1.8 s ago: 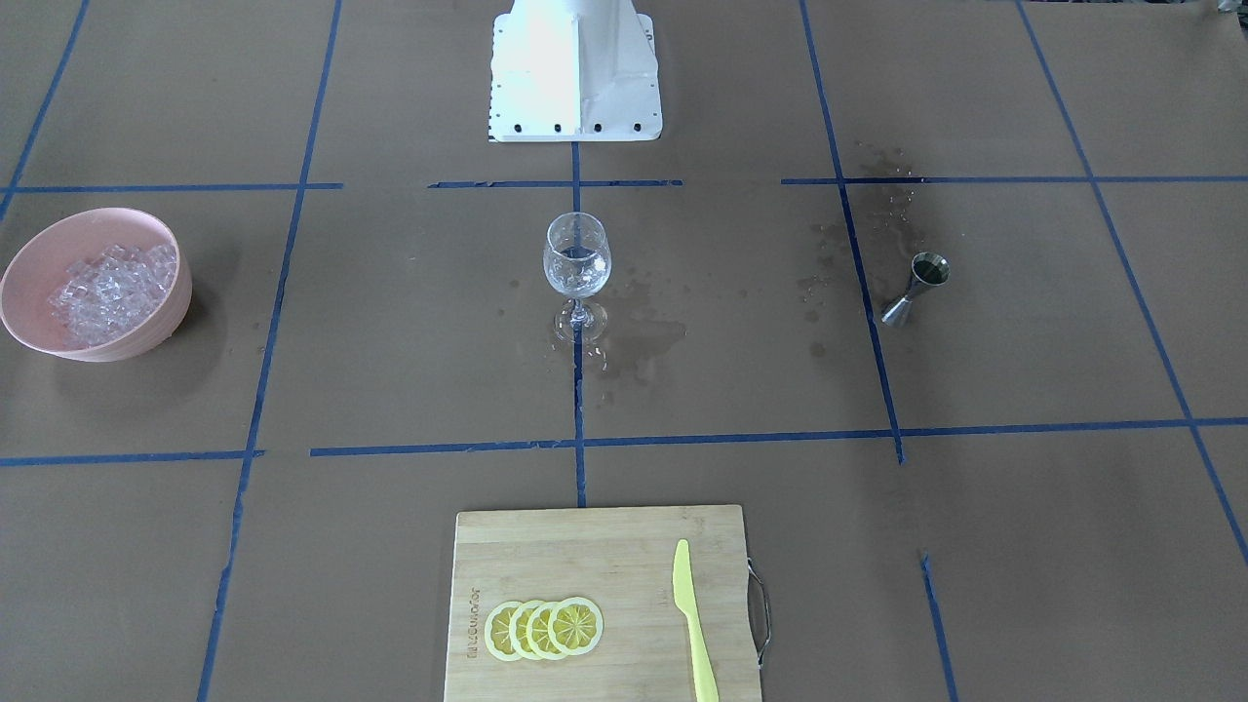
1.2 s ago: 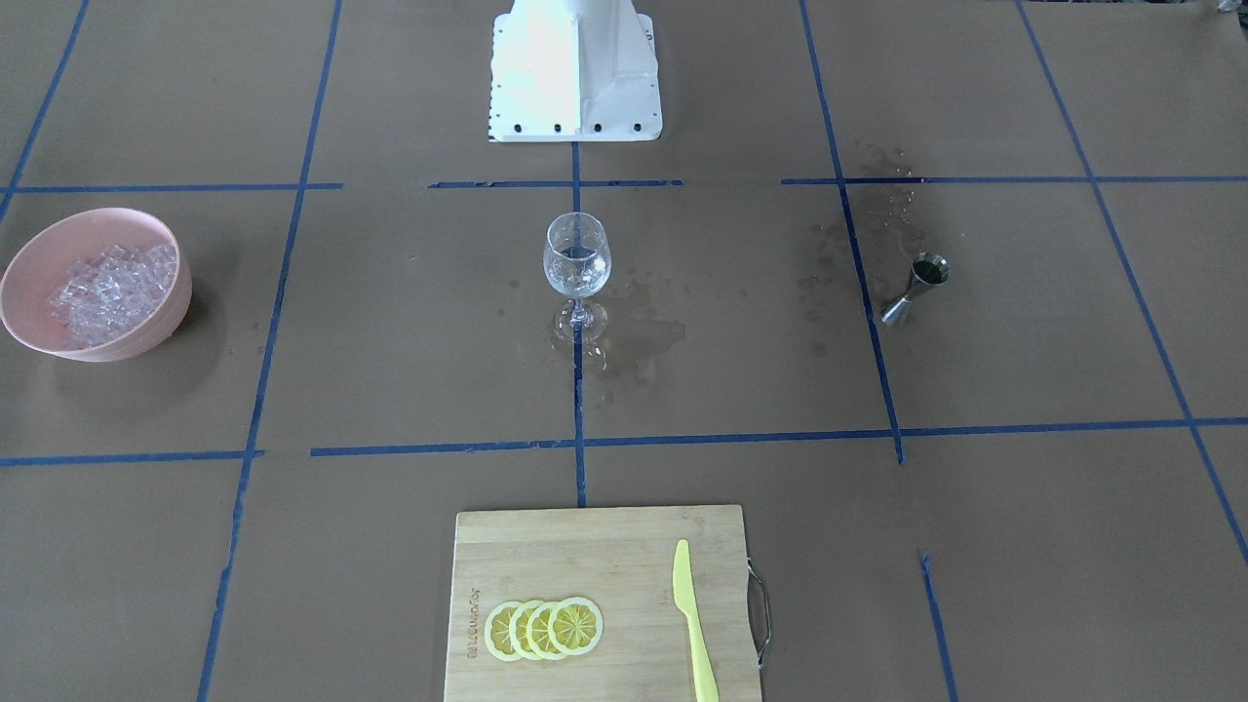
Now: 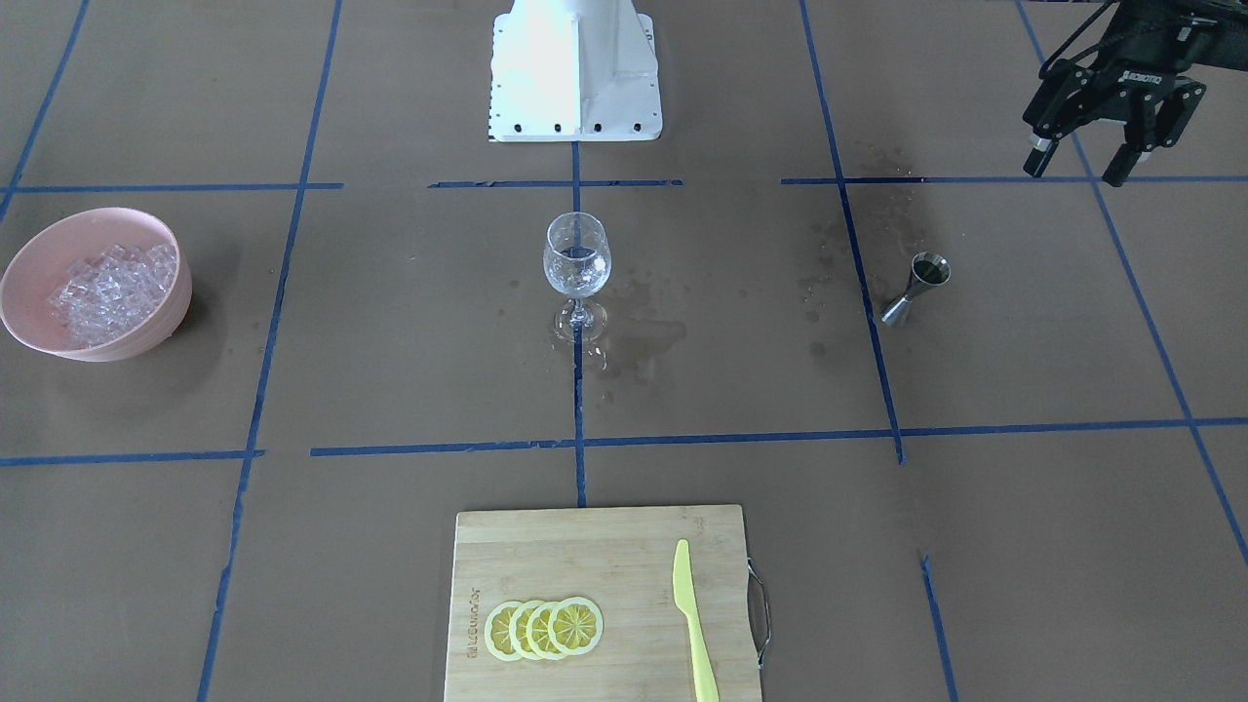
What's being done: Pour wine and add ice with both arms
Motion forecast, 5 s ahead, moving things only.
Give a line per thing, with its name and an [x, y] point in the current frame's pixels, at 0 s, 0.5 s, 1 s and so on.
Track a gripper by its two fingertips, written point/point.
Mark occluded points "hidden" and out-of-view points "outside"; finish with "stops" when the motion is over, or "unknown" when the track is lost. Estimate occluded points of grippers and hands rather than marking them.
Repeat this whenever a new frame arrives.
robot's left gripper: [1110, 184]/[1035, 176] [1014, 187]/[950, 185] [960, 190]/[899, 195] [947, 223]/[886, 232] [951, 254]/[889, 264] [941, 272]/[880, 283] [937, 283]/[880, 294] [939, 286]/[884, 297] [940, 292]/[886, 303] [939, 298]/[889, 309] [936, 305]/[898, 314]

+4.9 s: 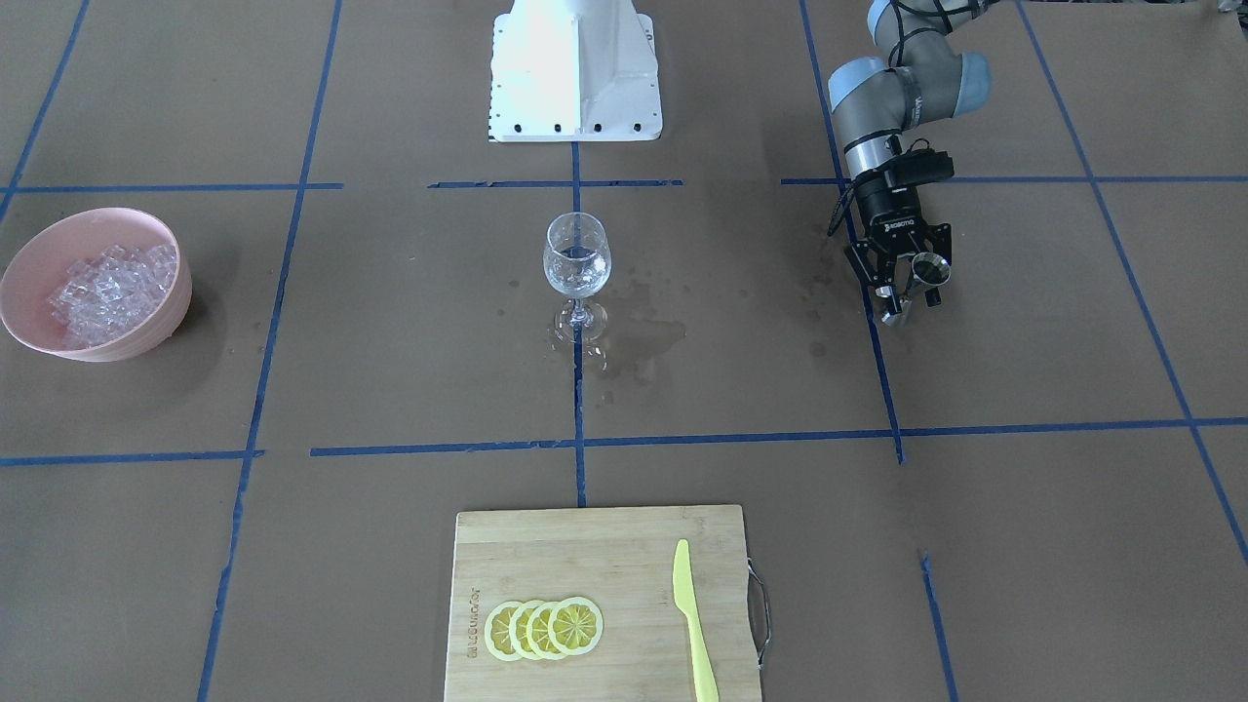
steel jigger: [915, 289] [922, 286] [926, 282] [901, 267] [876, 252] [829, 237] [738, 223] [679, 213] [663, 210] [654, 211] [653, 215]
robot's left gripper: [937, 304]/[896, 314] [926, 312]/[911, 315] [939, 308]/[924, 311] [964, 294]/[947, 297] [919, 283]/[900, 285] [849, 275]/[828, 277] [753, 257]/[731, 258] [687, 252]/[667, 252] [674, 246]/[656, 246] stops

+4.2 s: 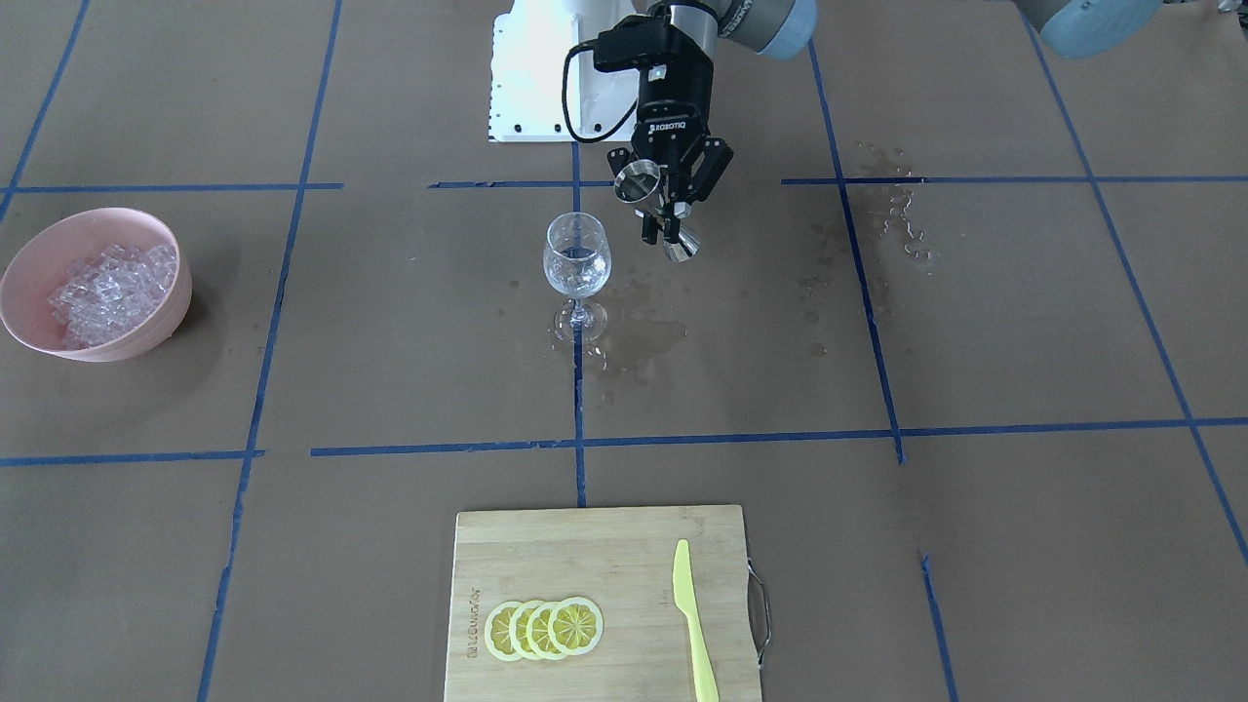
steel jigger: [655, 209] [654, 213] [652, 217] [647, 216] [639, 213] [637, 206] [636, 199] [636, 192] [677, 190] [725, 188] [783, 184]
robot's left gripper: [671, 245]/[654, 246] [670, 243]/[656, 247] [668, 247]/[657, 251] [662, 247]/[654, 253] [649, 241]/[643, 247] [645, 237]/[642, 243] [643, 230]/[641, 237] [645, 219]/[639, 226] [664, 220]/[653, 226] [712, 210]/[696, 214] [822, 222]/[803, 226]
robot's right gripper: outside outside outside outside outside outside [3, 250]/outside [34, 255]/outside [82, 260]/[8, 260] [111, 264]/[36, 263] [118, 265]/[44, 264]

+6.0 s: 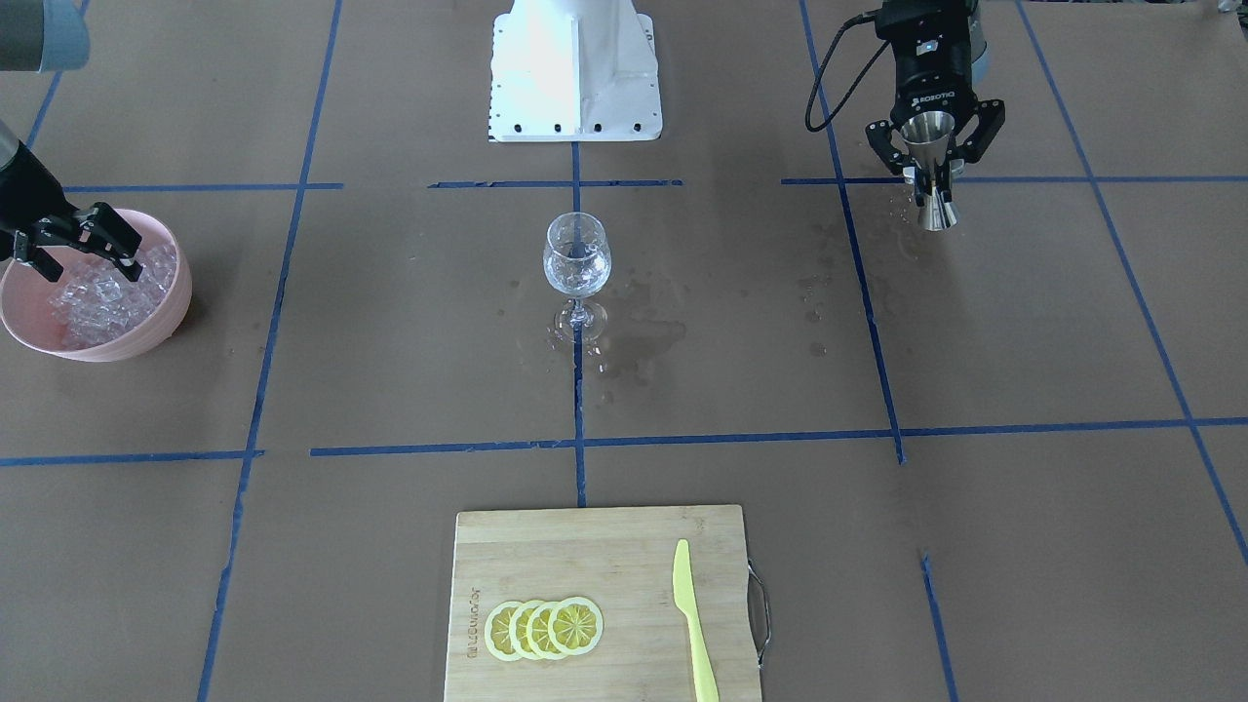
robot's right gripper: [136, 277]/[62, 278] [133, 271]/[58, 278] [146, 266]/[77, 277] [144, 269]/[90, 278] [131, 273]/[80, 282] [129, 276]/[81, 284] [126, 277]/[89, 284] [100, 282]/[99, 283] [101, 282]/[94, 283] [127, 272]/[64, 284] [139, 287]/[64, 297]

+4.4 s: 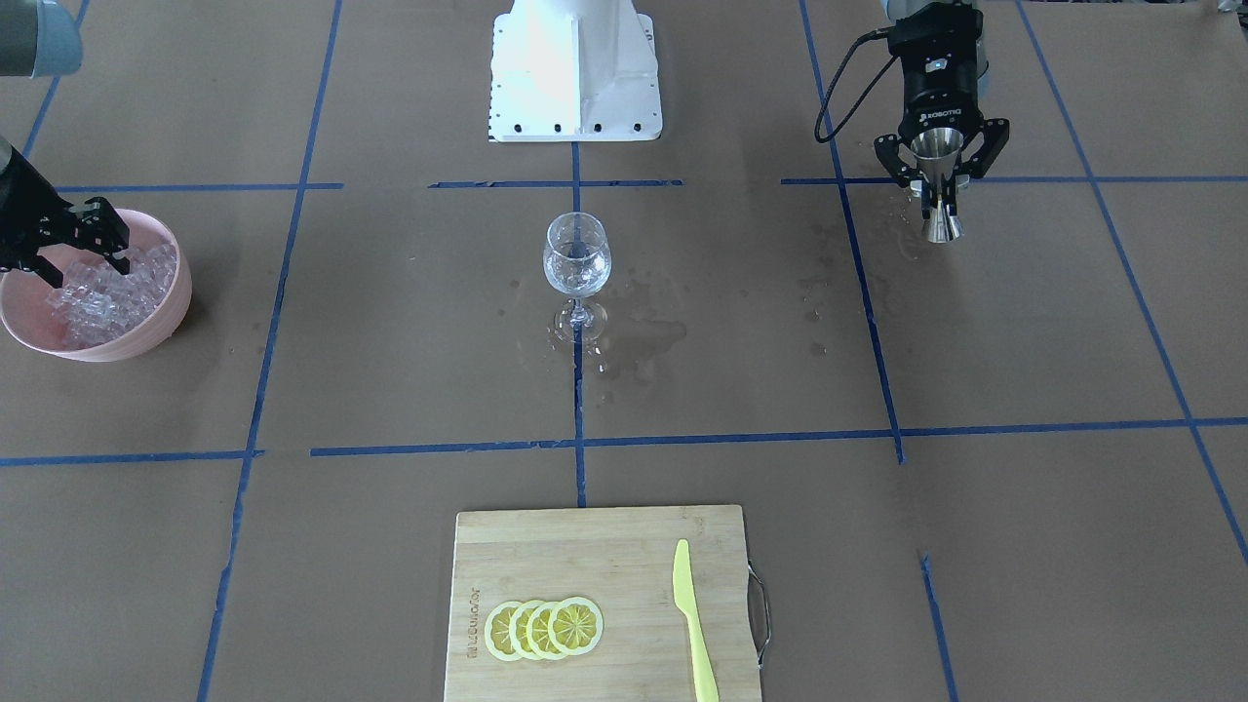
steel jigger: [940, 183] [940, 183] [939, 184] [939, 185] [938, 185] [938, 185] [938, 186] [938, 187] [938, 188] [938, 198] [930, 212]
clear ice cube: [90, 302] [90, 302] [90, 302] [90, 302] [90, 302] [90, 302] [90, 302] [90, 302] [89, 302] [73, 293] [74, 277]
robot's left gripper: [952, 212]/[930, 214] [952, 213]/[930, 216] [951, 213]/[929, 216] [950, 213]/[929, 216] [950, 214]/[929, 216] [950, 214]/[929, 216] [950, 214]/[929, 217] [950, 215]/[929, 217] [949, 215]/[928, 218] [948, 225]/[927, 226] [947, 252]/[928, 251]
robot's right gripper: [123, 272]/[69, 283] [140, 284]/[64, 296] [130, 290]/[57, 292] [127, 295]/[64, 292] [131, 301]/[80, 296] [129, 304]/[80, 298] [123, 306]/[78, 300] [115, 306]/[88, 303] [109, 304]/[89, 301] [92, 292]/[72, 290] [89, 277]/[69, 277]

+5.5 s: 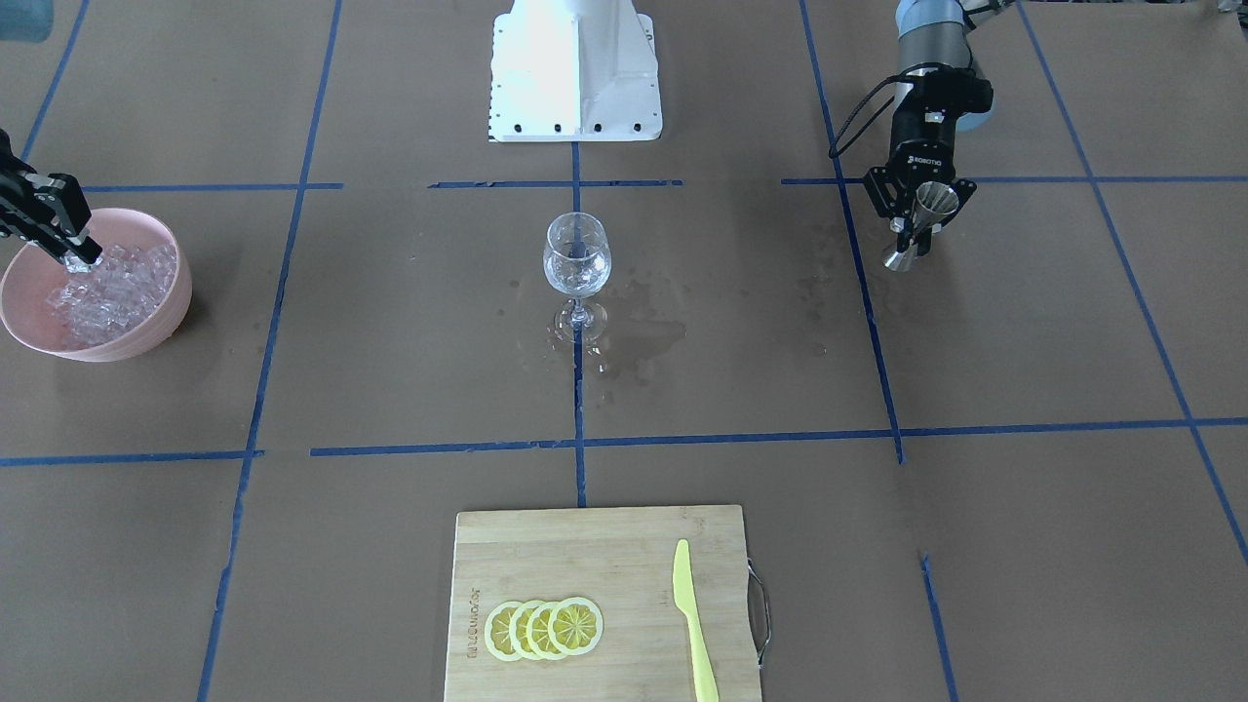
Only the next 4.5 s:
steel jigger: [922, 224] [910, 237] [899, 250] [904, 255] stops
clear ice cube: [76, 261] [95, 235] [114, 210] [121, 207] stops
robot's left gripper: [922, 253]/[905, 251] [903, 264]/[888, 261] [898, 277]/[883, 275] [905, 281]/[890, 279] [908, 283]/[893, 281] [911, 283]/[895, 282] [917, 282]/[889, 280] [934, 277]/[873, 273] [949, 267]/[882, 259] [940, 261]/[874, 249]
robot's right gripper: [96, 259]/[75, 260] [113, 236]/[93, 238] [134, 208]/[114, 212] stops

